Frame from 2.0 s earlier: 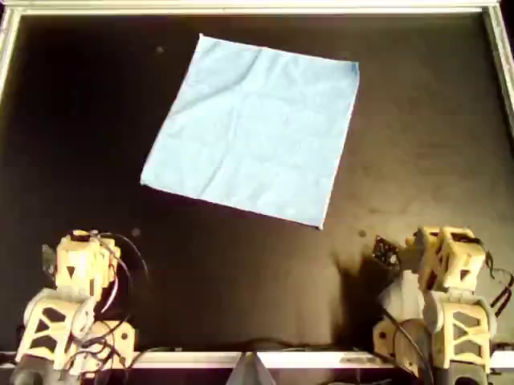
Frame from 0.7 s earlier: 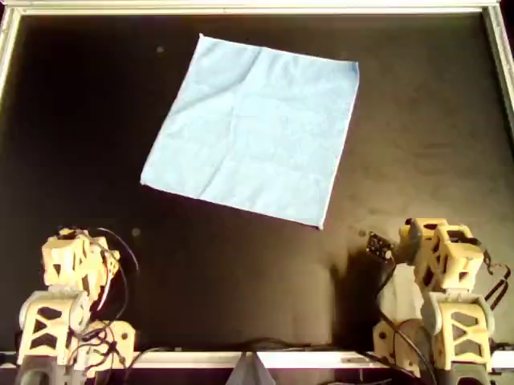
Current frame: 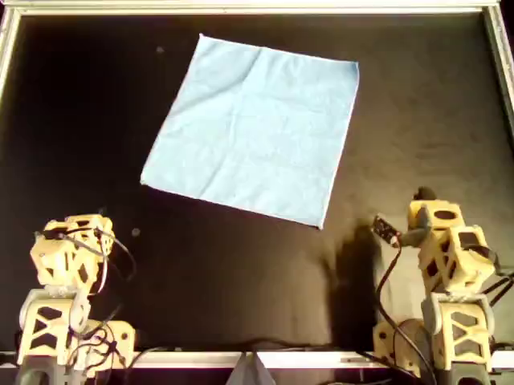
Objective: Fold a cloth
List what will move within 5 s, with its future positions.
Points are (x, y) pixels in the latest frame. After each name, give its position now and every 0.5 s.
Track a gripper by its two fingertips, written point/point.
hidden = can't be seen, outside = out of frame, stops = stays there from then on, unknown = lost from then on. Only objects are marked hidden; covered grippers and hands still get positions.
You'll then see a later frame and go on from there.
left gripper: (98, 213)/(103, 213) (98, 213)/(103, 213) (118, 217)/(124, 219) (123, 217)/(129, 219) (119, 203)/(133, 216) (125, 196)/(141, 208) (130, 184)/(146, 197) (133, 177)/(149, 191) (135, 172)/(150, 186) (139, 175)/(150, 184) (146, 181)/(150, 184)
right gripper: (418, 191)/(425, 188) (389, 191)/(396, 185) (345, 220)/(346, 214) (328, 238)/(326, 229) (328, 242)/(324, 229) (324, 249)/(323, 233) (316, 235)/(312, 221) (312, 224)/(307, 211) (311, 218)/(307, 206) (312, 217)/(307, 205) (309, 212)/(307, 205)

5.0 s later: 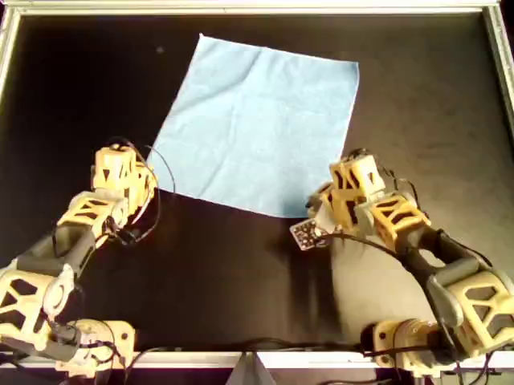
light blue cloth: (255, 130) (255, 130) (255, 130) (243, 137) (247, 154) (243, 145) (243, 134) (243, 122) (244, 115) (246, 111) (247, 108)
left gripper: (146, 181)/(150, 184) (147, 181)/(151, 184) (147, 181)/(151, 184) (138, 208)/(142, 210) (160, 232)/(164, 235) (147, 209)/(151, 213) (157, 176)/(161, 178) (155, 128)/(159, 131) (160, 105)/(164, 108) (162, 93)/(166, 95) (162, 88)/(166, 90)
right gripper: (309, 212)/(307, 205) (311, 208)/(309, 203) (311, 208)/(309, 203) (327, 205)/(326, 200) (333, 208)/(332, 203) (335, 192)/(334, 188) (324, 159)/(323, 154) (312, 120)/(312, 115) (313, 96)/(314, 91) (317, 83)/(319, 79) (323, 79)/(325, 75)

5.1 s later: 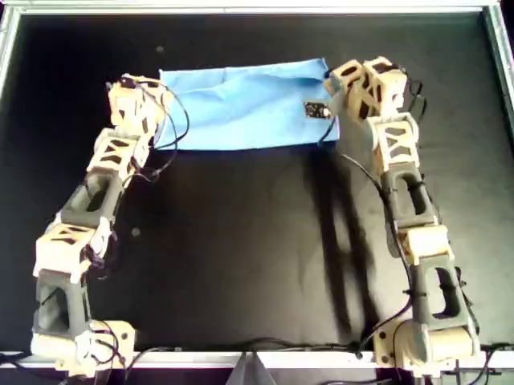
left gripper: (162, 87)/(166, 89) (153, 83)/(165, 91) (137, 68)/(153, 87) (73, 111)/(84, 109) (72, 150)/(83, 147) (85, 170)/(96, 169) (96, 189)/(110, 191) (108, 196)/(124, 201) (128, 156)/(144, 161) (138, 147)/(153, 152) (153, 144)/(167, 151)
right gripper: (324, 79)/(326, 74) (325, 82)/(327, 67) (365, 34)/(376, 12) (431, 47)/(442, 24) (455, 124)/(470, 101) (431, 176)/(443, 157) (392, 182)/(398, 165) (358, 182)/(359, 168) (340, 160)/(341, 146) (337, 149)/(341, 135) (331, 154)/(332, 141)

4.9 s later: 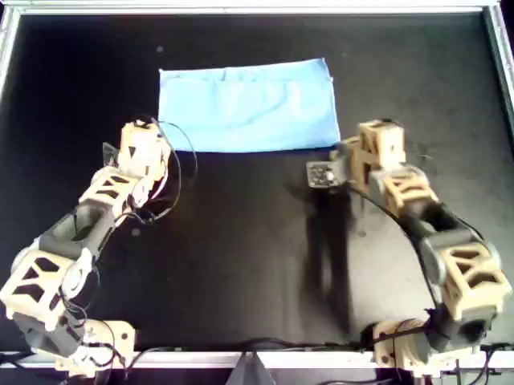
light blue cloth: (247, 108) (247, 108) (247, 108) (247, 108) (247, 108) (247, 108) (248, 119) (256, 145) (256, 170) (254, 179) (252, 181)
left gripper: (152, 145)/(166, 152) (157, 138)/(171, 146) (160, 136)/(172, 144) (165, 140)/(171, 144) (167, 141)/(171, 144) (167, 141)/(171, 144) (161, 148)/(165, 150) (163, 173)/(167, 175) (164, 203)/(168, 205) (162, 213)/(166, 216) (152, 204)/(159, 214)
right gripper: (332, 156)/(334, 143) (326, 144)/(326, 132) (327, 140)/(327, 127) (327, 138)/(326, 128) (331, 136)/(330, 132) (332, 136)/(331, 132) (337, 144)/(336, 139) (344, 170)/(344, 165) (346, 205)/(346, 201) (346, 215)/(347, 210) (348, 215)/(349, 207)

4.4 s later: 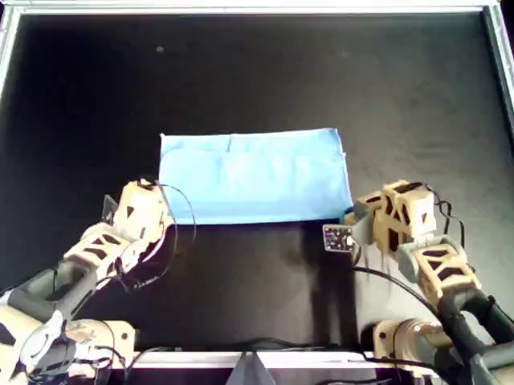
light blue cloth: (255, 179) (253, 180) (251, 182) (249, 184) (249, 184) (249, 184) (249, 184) (249, 184) (249, 184) (248, 182) (231, 181)
left gripper: (164, 214)/(168, 217) (154, 206)/(160, 214) (145, 198)/(153, 212) (135, 189)/(145, 210) (121, 186)/(131, 196) (107, 183)/(117, 182) stops
right gripper: (346, 215)/(346, 210) (347, 215)/(349, 207) (349, 215)/(352, 204) (350, 216)/(354, 201) (347, 230)/(348, 216) (343, 245)/(341, 231) (334, 229)/(331, 216) (332, 221)/(329, 212) (334, 215)/(332, 209) (334, 199)/(333, 194) (282, 177)/(282, 172)

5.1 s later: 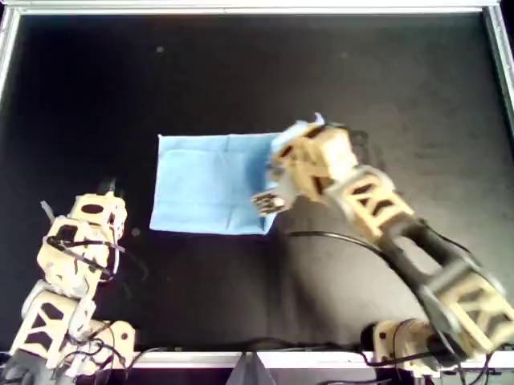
light blue cloth: (226, 180) (216, 179) (205, 177) stops
left gripper: (104, 183)/(114, 180) (106, 187)/(116, 184) (108, 192)/(117, 188) (108, 192)/(117, 188) (108, 192)/(117, 188) (108, 192)/(117, 188) (108, 192)/(117, 188) (104, 196)/(112, 193) (92, 208)/(100, 206) (81, 220)/(88, 218) (83, 234)/(89, 233)
right gripper: (269, 172)/(269, 168) (219, 176)/(220, 172) (169, 180)/(170, 176) (165, 188)/(164, 181) (164, 184)/(157, 168) (277, 147)/(273, 130) (363, 147)/(362, 132) (405, 169)/(407, 157) (408, 186)/(412, 178) (411, 204)/(418, 199) (404, 217)/(409, 212)

